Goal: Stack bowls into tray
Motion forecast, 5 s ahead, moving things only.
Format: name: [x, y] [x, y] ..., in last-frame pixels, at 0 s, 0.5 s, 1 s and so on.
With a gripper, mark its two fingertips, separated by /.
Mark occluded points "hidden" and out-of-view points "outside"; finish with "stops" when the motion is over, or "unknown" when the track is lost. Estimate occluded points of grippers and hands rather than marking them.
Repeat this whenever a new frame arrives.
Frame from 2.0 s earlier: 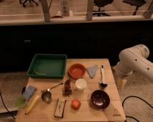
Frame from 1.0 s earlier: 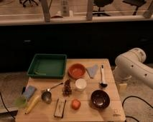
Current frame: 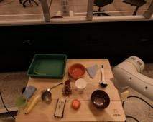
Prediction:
robot's right gripper: [124, 100]/[113, 81] [123, 105]/[110, 87] [122, 108]/[108, 90] [120, 112]/[105, 94] [119, 113]/[104, 95] [118, 115]/[103, 98] [118, 116]/[103, 99] [116, 116]/[102, 100] [115, 116]/[102, 100] [115, 117]/[101, 100] [114, 117]/[101, 100]

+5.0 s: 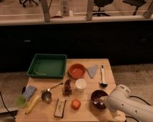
dark purple bowl: [100, 99] [100, 99] [100, 99] [100, 99] [101, 98] [101, 98] [102, 93] [101, 91] [99, 88] [98, 86] [95, 83]
robot's right gripper: [114, 117]/[101, 100] [113, 117]/[101, 101] [112, 117]/[101, 102] [110, 114]/[102, 104] [108, 111]/[104, 107] [108, 107]/[107, 106] [110, 103]/[108, 102] [110, 100]/[109, 98] [108, 97]/[107, 96] [106, 95]/[105, 93] [104, 92]/[103, 91]

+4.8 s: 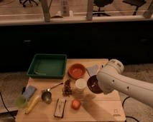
dark purple bowl: [96, 84] [93, 81] [90, 79] [88, 75] [85, 72] [83, 68] [80, 66] [78, 63] [77, 61] [76, 59] [76, 58]
robot's right gripper: [105, 93]/[103, 92] [102, 90]/[101, 89] [100, 87]/[98, 85] [97, 82]/[96, 81] [94, 79]/[93, 78] [92, 75]/[90, 74] [90, 72]/[88, 71] [87, 70]/[86, 69] [86, 67]/[85, 67] [85, 66]/[83, 65] [84, 64]/[83, 63]

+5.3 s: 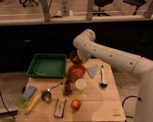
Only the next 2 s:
dark purple bowl: [76, 57] [77, 57] [78, 57] [79, 57] [79, 57]

